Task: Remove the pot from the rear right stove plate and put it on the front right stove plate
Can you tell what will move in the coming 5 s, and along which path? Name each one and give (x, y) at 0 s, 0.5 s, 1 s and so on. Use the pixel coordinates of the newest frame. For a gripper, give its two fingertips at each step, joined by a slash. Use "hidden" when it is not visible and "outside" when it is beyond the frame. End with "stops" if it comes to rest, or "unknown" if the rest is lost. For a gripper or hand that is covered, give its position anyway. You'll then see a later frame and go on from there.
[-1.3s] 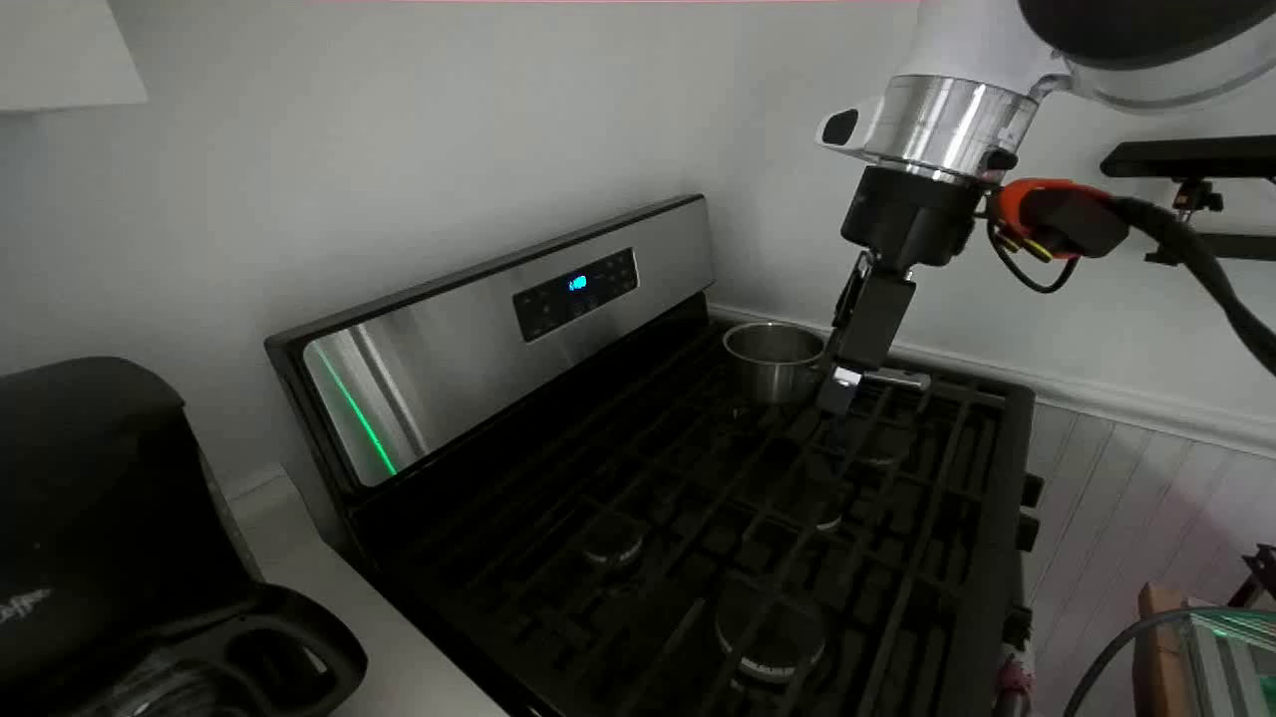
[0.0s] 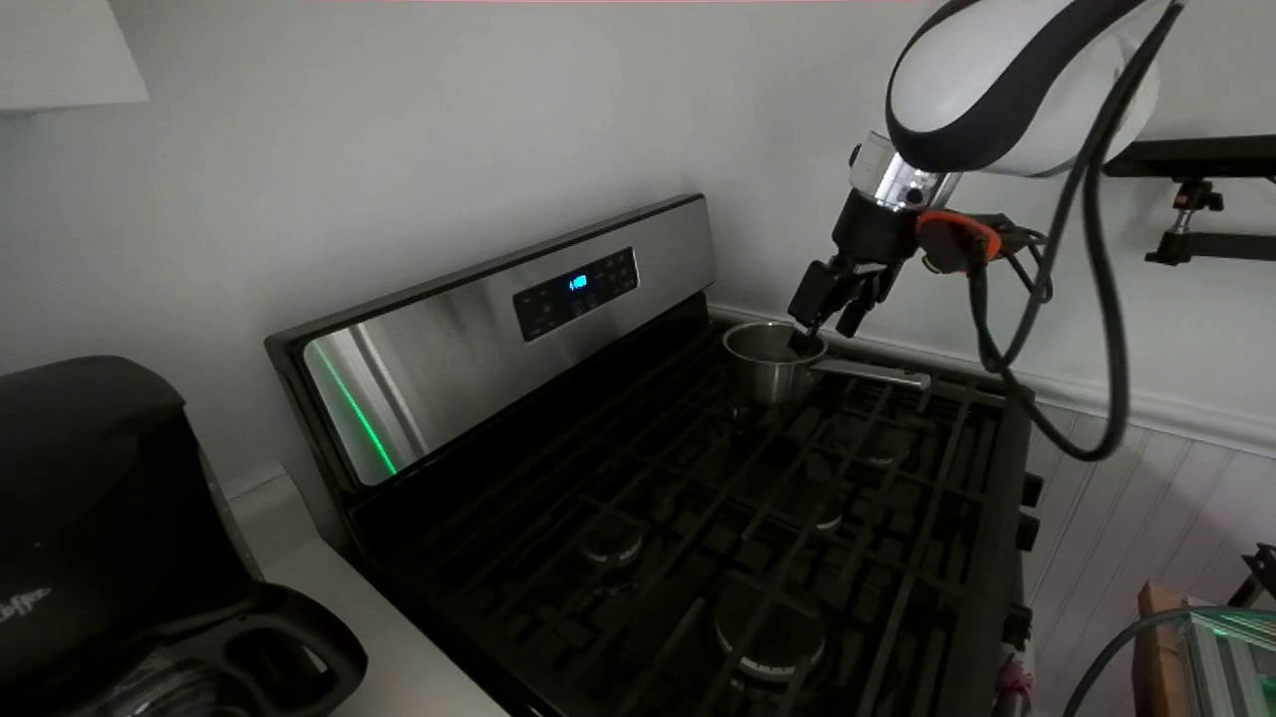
steel saucepan: (782, 364) (782, 364) (782, 364) (784, 362) (789, 360) (797, 359) (804, 358) (824, 366) (859, 379) (879, 386) (897, 392)
gripper: (843, 334)/(799, 351) (873, 350)/(816, 359) (879, 362)/(818, 370) (862, 370)/(828, 376) (850, 373)/(833, 377) (851, 372)/(834, 376) (851, 374)/(833, 377) (870, 380)/(850, 382) (905, 396)/(882, 398) (928, 409)/(904, 410) (941, 414)/(916, 415)

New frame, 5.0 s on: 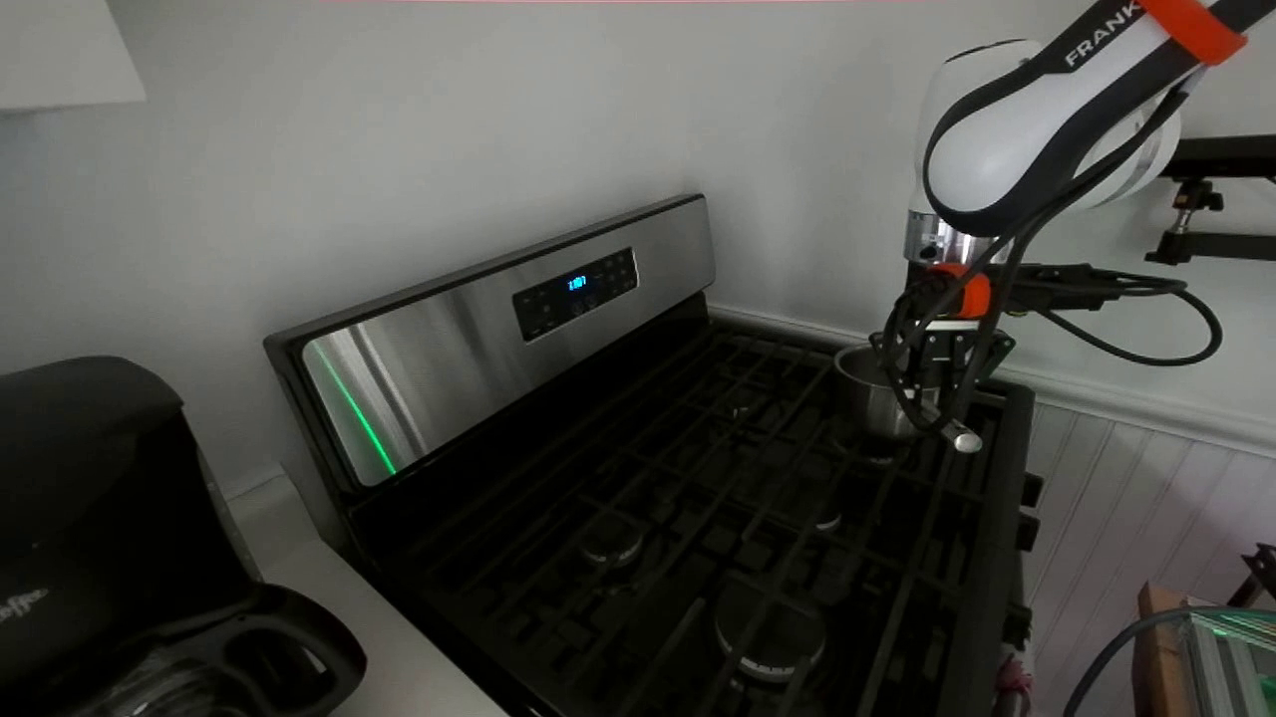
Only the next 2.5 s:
gripper: (941, 414)/(916, 415) (937, 418)/(911, 418) (948, 404)/(885, 402) (952, 354)/(874, 355) (963, 271)/(896, 288) (963, 251)/(900, 273)

